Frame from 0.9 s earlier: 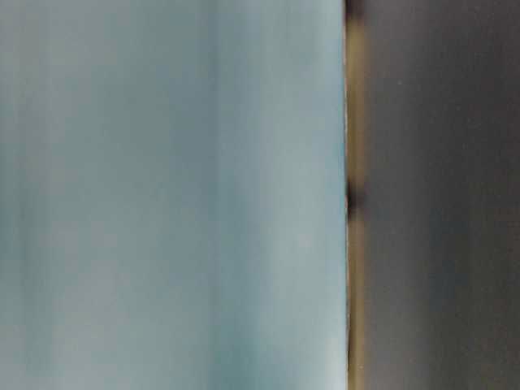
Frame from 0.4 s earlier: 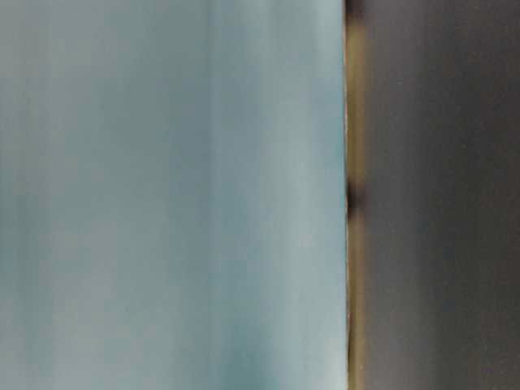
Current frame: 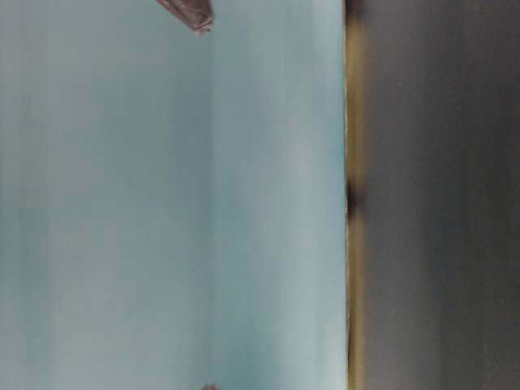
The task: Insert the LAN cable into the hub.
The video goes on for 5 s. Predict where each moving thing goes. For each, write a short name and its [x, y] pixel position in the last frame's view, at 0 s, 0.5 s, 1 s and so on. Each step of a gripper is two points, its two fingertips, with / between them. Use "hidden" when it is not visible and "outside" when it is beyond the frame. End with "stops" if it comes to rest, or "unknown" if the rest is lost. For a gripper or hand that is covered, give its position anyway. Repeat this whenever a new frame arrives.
left gripper: [214, 386]/[206, 387] [314, 384]/[306, 384] [441, 353]/[433, 349] [518, 335]/[513, 328] [518, 336]/[518, 328] [518, 339]/[518, 325] [518, 324]/[500, 314] [512, 301]/[472, 301] [511, 303]/[470, 302] [514, 306]/[474, 305] [513, 301]/[473, 299]
right gripper: [210, 22]/[202, 31] [245, 33]/[236, 58] [265, 47]/[252, 70] [277, 56]/[263, 77] [278, 54]/[265, 77] [311, 45]/[293, 71] [424, 48]/[387, 74] [509, 58]/[488, 88] [518, 82]/[518, 114] [518, 96]/[518, 117] [518, 86]/[518, 97]

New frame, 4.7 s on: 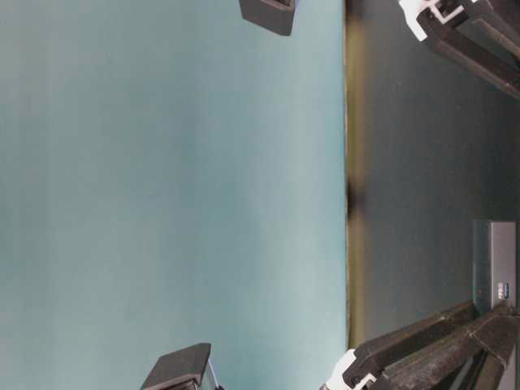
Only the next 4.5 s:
grey USB hub: [496, 315] [493, 306] [491, 299] [490, 297] [489, 296] [492, 299] [494, 293] [497, 283] [498, 281] [501, 285]
blue LAN cable: hidden hidden [512, 86] [499, 94] [487, 103] [501, 110] [506, 126] [508, 149] [509, 158] [508, 165]
left gripper: [514, 307]/[474, 305] [512, 297]/[473, 295] [510, 289]/[471, 286] [509, 287]/[469, 285] [508, 286]/[468, 284] [511, 289]/[471, 286] [514, 280]/[476, 277] [518, 264]/[483, 262] [518, 262]/[484, 259] [518, 266]/[487, 263]
right gripper: [518, 92]/[518, 106] [518, 82]/[518, 90] [517, 82]/[516, 84] [505, 117]/[496, 119] [493, 152]/[477, 153] [506, 160]/[489, 161] [513, 157]/[500, 159] [518, 150]/[513, 152] [518, 155]/[518, 158] [518, 162]/[517, 165]

